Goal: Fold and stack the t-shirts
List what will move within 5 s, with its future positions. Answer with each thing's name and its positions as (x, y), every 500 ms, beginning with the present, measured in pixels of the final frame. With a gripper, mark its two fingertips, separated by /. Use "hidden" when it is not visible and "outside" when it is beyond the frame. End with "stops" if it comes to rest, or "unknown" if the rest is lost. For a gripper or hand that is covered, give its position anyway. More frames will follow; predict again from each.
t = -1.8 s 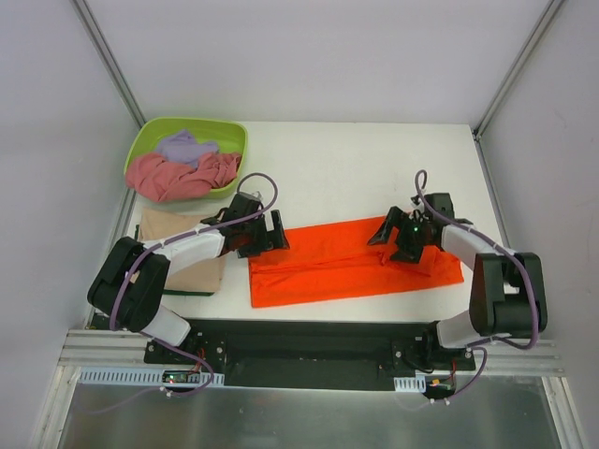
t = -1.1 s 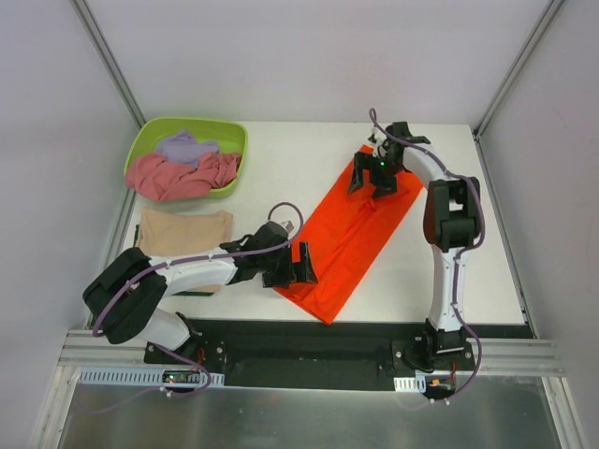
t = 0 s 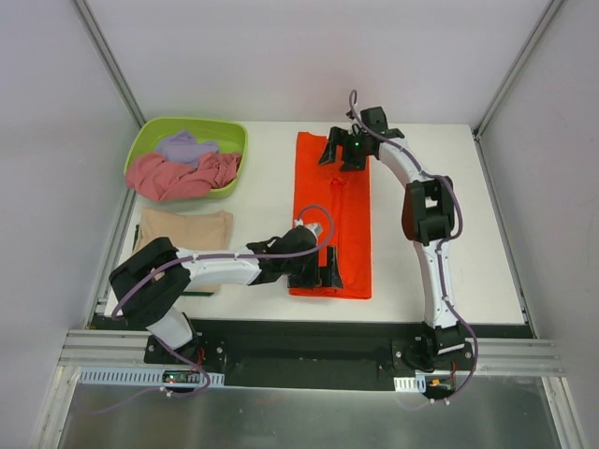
orange t-shirt: (331, 215) (331, 215) (331, 215) (331, 215) (331, 215) (331, 215) (331, 216) (323, 237) (323, 229) (324, 218) (324, 214)
robot's left gripper: (315, 286)/(343, 286) (295, 274)/(322, 280) (274, 282)/(299, 283) (290, 291)/(296, 291) (295, 293)/(295, 293) (295, 293)/(295, 293) (295, 294)/(295, 294) (280, 309)/(281, 309) (284, 279)/(285, 279) (287, 235)/(287, 235) (291, 216)/(291, 216)
robot's right gripper: (321, 163)/(341, 168) (360, 176)/(386, 174) (367, 252)/(384, 265) (366, 271)/(385, 282) (360, 292)/(383, 300) (365, 292)/(375, 296) (368, 294)/(368, 294) (362, 314)/(362, 314) (363, 288)/(363, 288) (366, 240)/(366, 240) (366, 220)/(366, 220)

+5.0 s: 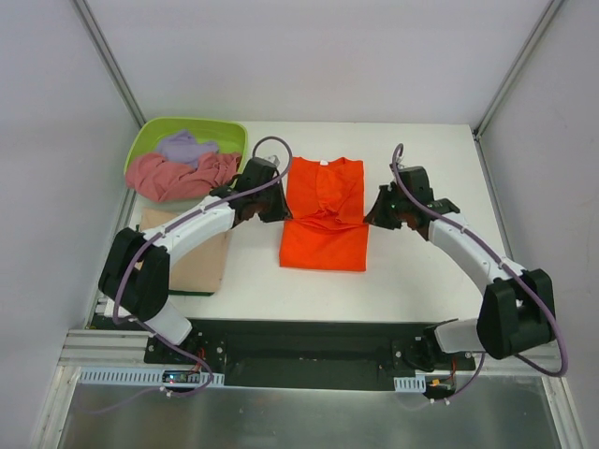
robot's left gripper: (291, 216)/(292, 216) (291, 214)/(292, 214) (288, 219)/(293, 218) (268, 228)/(294, 222) (245, 265)/(271, 259) (244, 269)/(270, 262) (253, 269)/(277, 261) (276, 262)/(285, 259) (285, 262)/(285, 262) stops
robot's right gripper: (366, 220)/(366, 220) (364, 220)/(364, 220) (360, 219)/(367, 222) (341, 216)/(368, 221) (312, 240)/(338, 240) (305, 192)/(330, 193) (335, 217)/(362, 217) (348, 258)/(375, 260) (349, 260)/(376, 263) (351, 267)/(368, 270) (357, 267)/(364, 268)

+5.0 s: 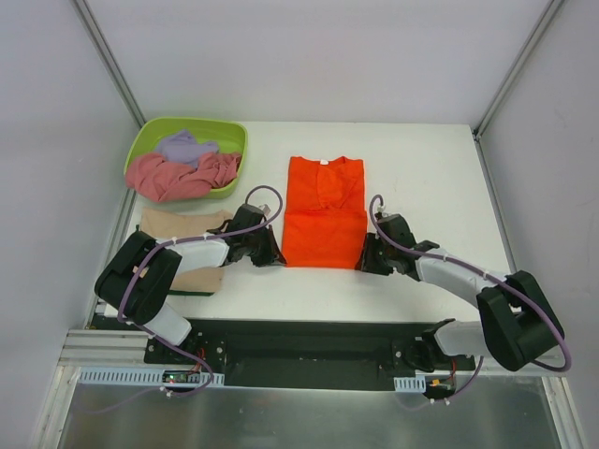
orange t-shirt: (324, 214) (319, 222) (315, 254) (312, 259) (314, 255) (317, 248) (321, 247) (322, 247) (319, 252) (319, 254) (319, 259)
robot's left gripper: (284, 261)/(285, 261) (275, 262)/(275, 262) (258, 255)/(258, 255) (255, 242)/(255, 242) (268, 218)/(268, 218) (287, 199)/(288, 199) (291, 203)/(296, 202) (271, 210)/(300, 206) (297, 233)/(321, 226) (288, 252)/(312, 244) (286, 251)/(312, 247)
robot's right gripper: (357, 267)/(364, 268) (353, 275)/(353, 275) (345, 299)/(345, 299) (346, 289)/(346, 289) (357, 264)/(357, 264) (365, 249)/(365, 249) (366, 244)/(368, 245) (353, 238)/(374, 245) (311, 266)/(327, 270) (335, 267)/(352, 275) (343, 244)/(361, 248)

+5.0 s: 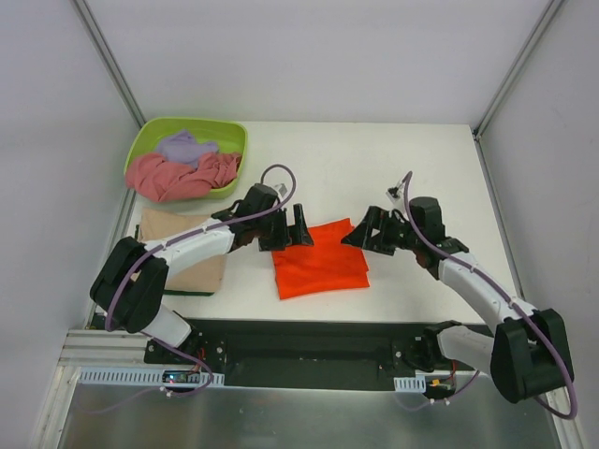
orange t-shirt: (319, 259) (317, 260) (319, 256) (319, 255) (319, 255) (325, 253) (288, 253) (249, 244) (214, 233) (195, 237) (192, 246)
robot's left gripper: (286, 247)/(312, 242) (280, 241)/(307, 235) (282, 229)/(310, 225) (265, 228)/(294, 225) (270, 257)/(293, 254) (292, 254)/(293, 254) (262, 240)/(263, 241) (224, 228)/(224, 228) (189, 218)/(190, 219) (169, 225)/(169, 225) (165, 242)/(165, 243)
robot's right gripper: (342, 240)/(360, 244) (322, 216)/(340, 225) (328, 215)/(348, 223) (398, 217)/(427, 225) (417, 245)/(446, 259) (420, 248)/(449, 262) (421, 250)/(451, 264) (409, 259)/(438, 271) (406, 263)/(435, 275) stops

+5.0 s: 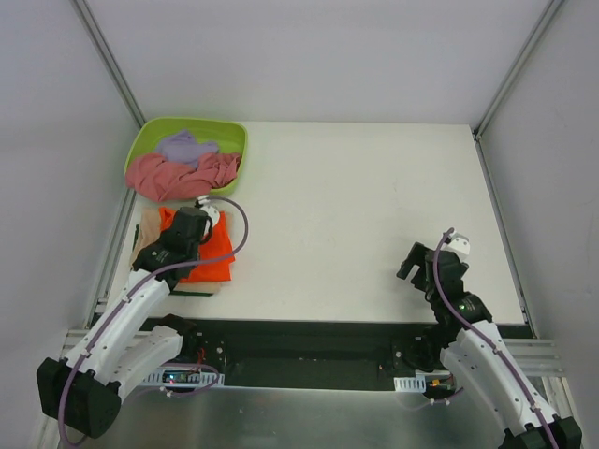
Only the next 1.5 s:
robot's left gripper: (163, 240)/(164, 241) (143, 218)/(157, 228) (121, 196)/(162, 194) (250, 218)/(280, 227)

